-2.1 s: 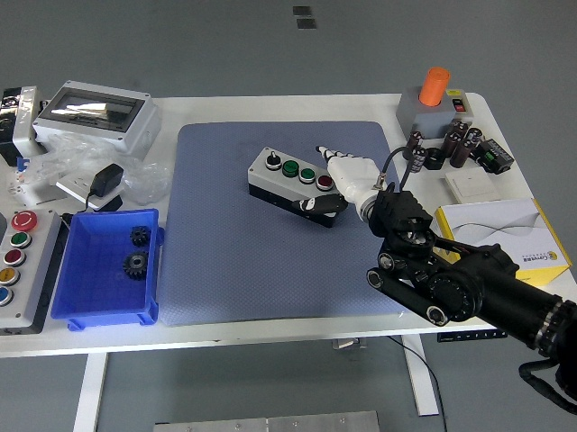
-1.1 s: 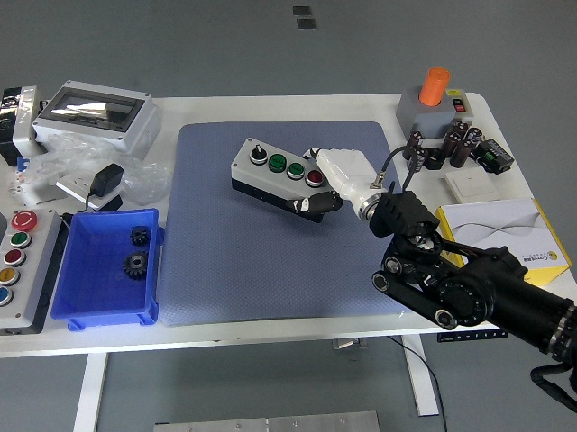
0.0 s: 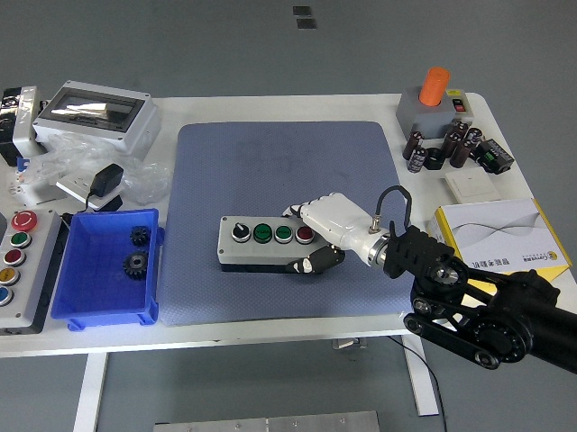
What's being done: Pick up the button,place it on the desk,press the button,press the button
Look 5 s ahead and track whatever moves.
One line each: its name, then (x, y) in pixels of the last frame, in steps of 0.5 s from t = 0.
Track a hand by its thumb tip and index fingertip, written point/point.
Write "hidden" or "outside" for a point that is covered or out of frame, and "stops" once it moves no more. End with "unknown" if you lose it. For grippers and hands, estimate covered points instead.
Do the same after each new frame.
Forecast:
white five-fingered robot hand: (286, 267)/(282, 216) (290, 263)/(282, 203) (294, 257)/(281, 182) (312, 230)/(288, 153) (325, 223)/(299, 207) (310, 231)/(286, 222) (306, 234)/(283, 223) (300, 221)/(272, 206) (300, 228)/(277, 189) (283, 283)/(267, 210) (276, 278)/(263, 206)

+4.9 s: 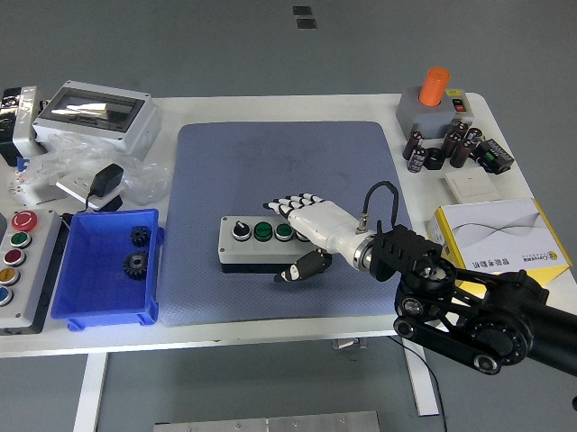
grey button box: (273, 245) (272, 251) (272, 251) (272, 252) (271, 250) (277, 237) (315, 172) (336, 178) (332, 181) stops
white five-fingered robot hand: (275, 279)/(263, 205) (280, 275)/(262, 210) (279, 275)/(264, 215) (279, 276)/(264, 217) (275, 274)/(262, 213) (279, 262)/(272, 208) (309, 193)/(323, 143) (326, 189)/(347, 145) (315, 163)/(347, 118) (311, 156)/(347, 110) (312, 169)/(346, 122)

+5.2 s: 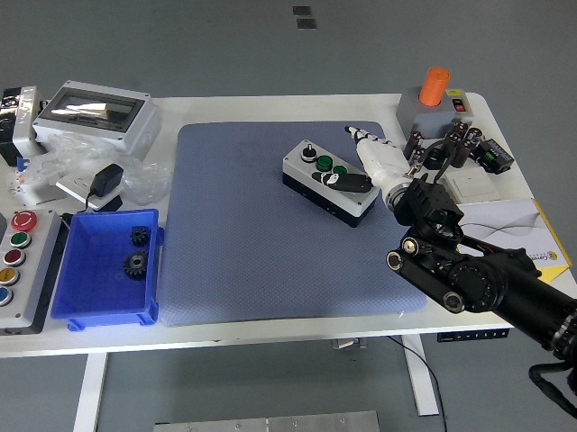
grey button box: (331, 183) (331, 183) (331, 182) (314, 192) (285, 209) (275, 241) (281, 246) stops
white five-fingered robot hand: (312, 175)/(345, 129) (318, 196)/(343, 148) (323, 203)/(343, 157) (312, 215)/(324, 166) (292, 237)/(290, 179) (288, 266)/(279, 210) (293, 271)/(287, 217) (297, 258)/(285, 193) (314, 236)/(298, 164) (318, 227)/(299, 178) (308, 231)/(290, 223)

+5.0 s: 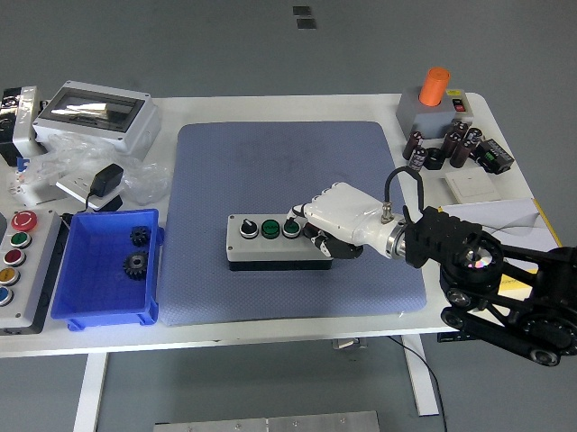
grey button box: (280, 242) (281, 243) (280, 242) (280, 242) (280, 242) (282, 244) (285, 241) (297, 215) (328, 174) (318, 188) (318, 191)
white five-fingered robot hand: (308, 231)/(290, 223) (314, 243)/(294, 225) (307, 194)/(279, 176) (293, 234)/(278, 167) (288, 276)/(272, 203) (289, 280)/(278, 207) (295, 273)/(287, 207) (311, 241)/(311, 187) (338, 198)/(354, 149) (318, 209)/(343, 166) (306, 186)/(335, 142)

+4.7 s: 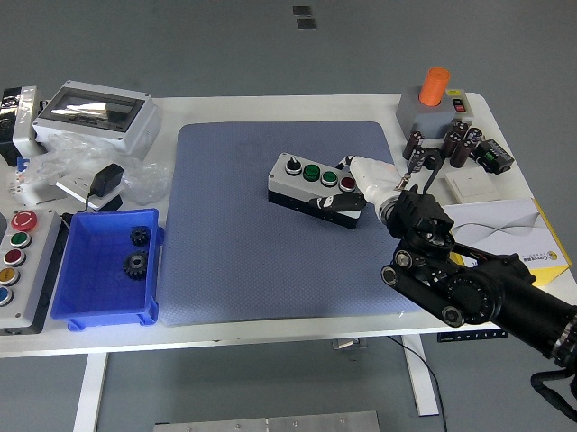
grey button box: (318, 191) (318, 191) (318, 191) (318, 191) (317, 192) (312, 184) (305, 179) (274, 236) (282, 245) stops
white five-fingered robot hand: (309, 203)/(337, 166) (304, 178)/(334, 130) (301, 177)/(329, 121) (303, 202)/(325, 145) (309, 214)/(324, 161) (310, 207)/(322, 157) (306, 204)/(313, 150) (282, 261)/(271, 206) (290, 268)/(278, 214) (290, 268)/(277, 212) (288, 261)/(272, 187)

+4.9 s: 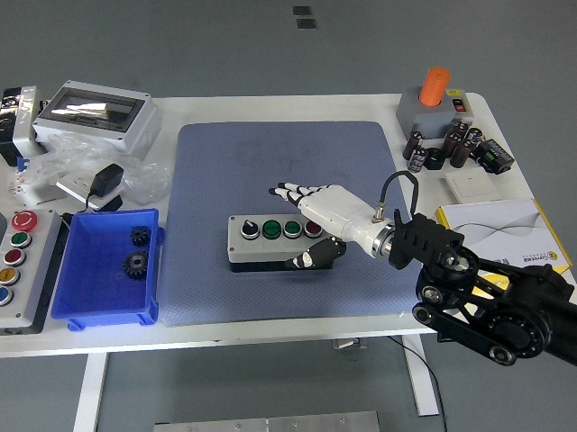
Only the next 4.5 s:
white five-fingered robot hand: (285, 264)/(270, 191) (307, 240)/(289, 159) (325, 225)/(304, 210) (308, 229)/(293, 223) (305, 208)/(281, 198) (300, 206)/(276, 181) (295, 238)/(279, 184) (293, 269)/(275, 195) (292, 272)/(273, 210) (292, 261)/(278, 205)

